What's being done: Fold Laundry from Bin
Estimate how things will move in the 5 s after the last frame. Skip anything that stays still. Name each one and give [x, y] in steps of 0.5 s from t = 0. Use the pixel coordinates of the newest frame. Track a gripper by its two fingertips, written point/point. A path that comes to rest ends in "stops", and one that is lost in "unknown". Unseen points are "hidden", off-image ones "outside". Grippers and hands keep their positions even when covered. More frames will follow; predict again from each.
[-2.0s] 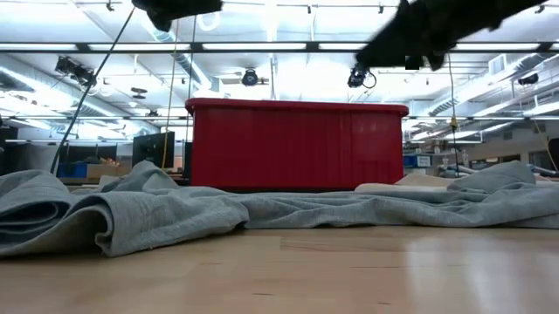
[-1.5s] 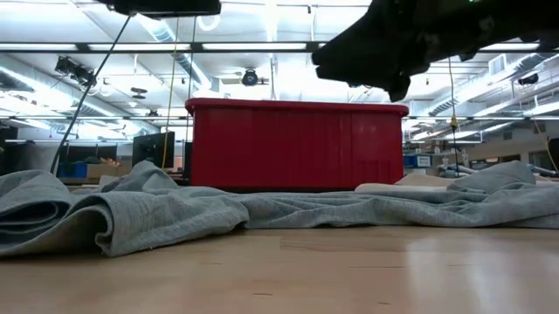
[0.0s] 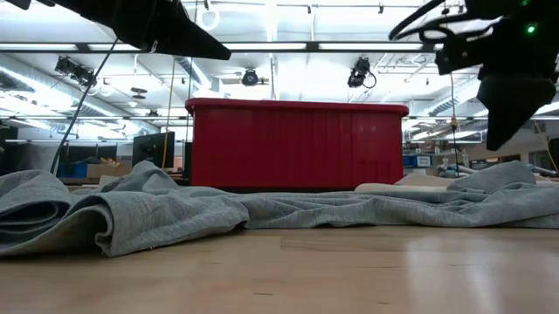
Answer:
gray garment: [269, 209] [269, 209] [269, 209] [284, 207] [304, 203] [282, 210] [275, 210] stops
robot's left gripper: [230, 55]/[231, 55] [228, 58]/[229, 57] [228, 59]/[229, 58] [227, 61]/[228, 61] [224, 67]/[225, 68] [224, 69]/[224, 68] [223, 70]/[224, 69] [221, 74]/[222, 73] [250, 172]/[248, 174] [237, 190]/[237, 193] [237, 190]/[237, 193]
robot's right gripper: [493, 150]/[495, 143] [507, 154]/[516, 157] [499, 174]/[506, 176] [463, 124]/[463, 125] [533, 110]/[534, 110] [535, 119]/[548, 116] [444, 99]/[451, 111] outside outside outside outside

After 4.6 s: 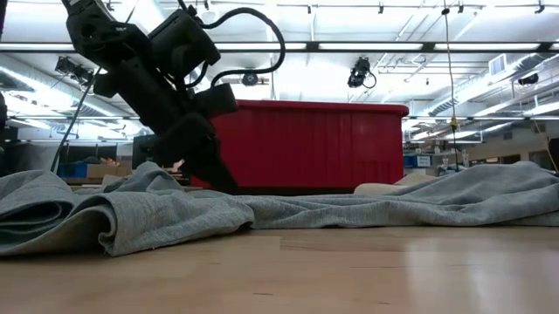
gray garment: [274, 210] [274, 210] [276, 210] [276, 211] [276, 212] [276, 212] [276, 212] [276, 212] [276, 212] [272, 210] [267, 200]
robot's left gripper: [237, 190]/[237, 193] [236, 191]/[236, 194] [207, 210]/[206, 214] [205, 211]/[205, 215] [217, 194]/[215, 198] [250, 71]/[245, 71] [241, 105]/[242, 108] [144, 147]/[149, 147] [137, 161]/[151, 164] [148, 179]/[154, 182] [138, 116]/[138, 116]
robot's right gripper: outside outside outside outside outside [521, 117]/[505, 115] [393, 156]/[390, 152] [363, 103]/[363, 104] [354, 107]/[354, 107] [352, 119]/[351, 118] [352, 123]/[351, 122]

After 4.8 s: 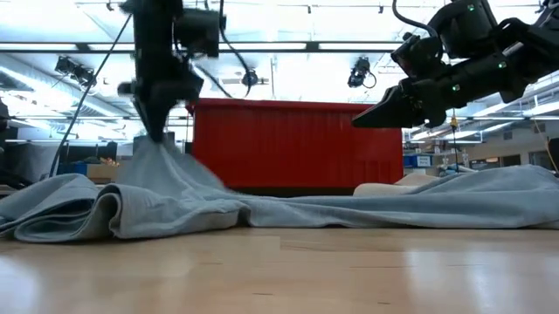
gray garment: [266, 207] [267, 191] [283, 198] [293, 202] stops
robot's left gripper: [157, 142]/[157, 143] [135, 132]/[136, 132] [127, 153]/[127, 154] [143, 149]/[145, 158] [155, 115]/[162, 127] [93, 158]/[86, 171] [86, 169]/[82, 179] [135, 140]/[138, 143] [111, 151]/[114, 152] [104, 181]/[102, 185] [113, 193]/[112, 195]

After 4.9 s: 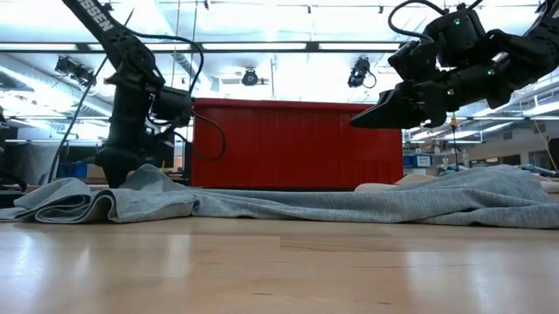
gray garment: [297, 202] [297, 202] [297, 202] [297, 203] [306, 204] [320, 205] stops
robot's left gripper: [117, 192]/[115, 195] [120, 184]/[120, 184] [109, 166]/[110, 167] [97, 195]/[97, 196] [103, 193]/[103, 194] [119, 190]/[119, 190] [127, 185]/[128, 186] [129, 184]/[138, 187] [114, 205]/[123, 210] [122, 200]/[123, 200] [124, 199]/[126, 200]
robot's right gripper: [352, 124]/[350, 123] [355, 151]/[352, 150] [336, 192]/[333, 190] [339, 197]/[337, 195] [380, 222]/[377, 221] [408, 164]/[406, 165] [365, 106]/[364, 108] [372, 130]/[370, 131] [378, 123]/[376, 124] [379, 132]/[377, 133] [378, 130]/[376, 131]

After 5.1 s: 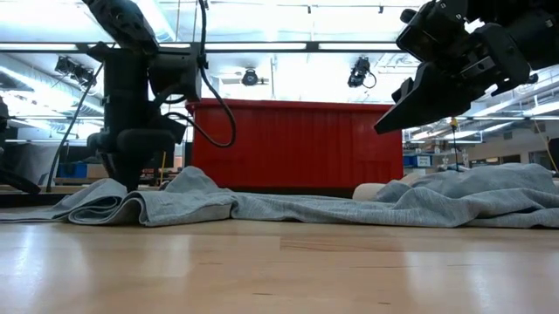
gray garment: [320, 205] [320, 205] [306, 204] [293, 204] [289, 205] stops
robot's left gripper: [125, 199]/[129, 200] [131, 198]/[133, 200] [139, 166]/[139, 166] [86, 136]/[87, 137] [52, 168]/[52, 169] [50, 175]/[51, 184] [98, 132]/[99, 142] outside outside [14, 182]/[10, 196] [16, 188]/[15, 189]
robot's right gripper: [378, 130]/[376, 131] [378, 130]/[376, 131] [378, 130]/[376, 131] [378, 130]/[376, 131] [377, 128]/[375, 129] [376, 127]/[374, 128] [379, 189]/[378, 188] [382, 201]/[381, 200] [370, 191]/[369, 190] [360, 182]/[359, 181] [359, 180]/[358, 180]

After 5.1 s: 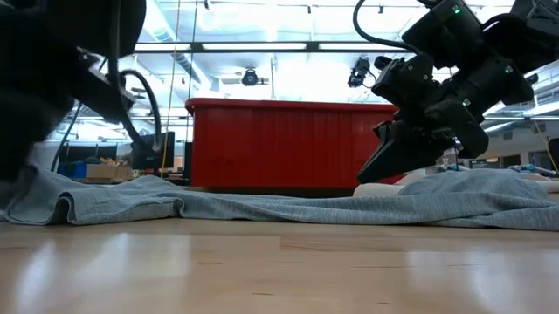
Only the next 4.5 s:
robot's left gripper: [5, 177]/[4, 178] outside outside outside outside outside outside [92, 123]/[60, 134] [142, 180]/[125, 201] [135, 193]/[122, 215]
robot's right gripper: [359, 180]/[358, 180] [359, 180]/[358, 180] [357, 177]/[356, 177] [357, 177]/[356, 177] [359, 178]/[358, 178] [392, 216]/[392, 215] [416, 229]/[415, 229] [471, 163]/[470, 163] outside outside

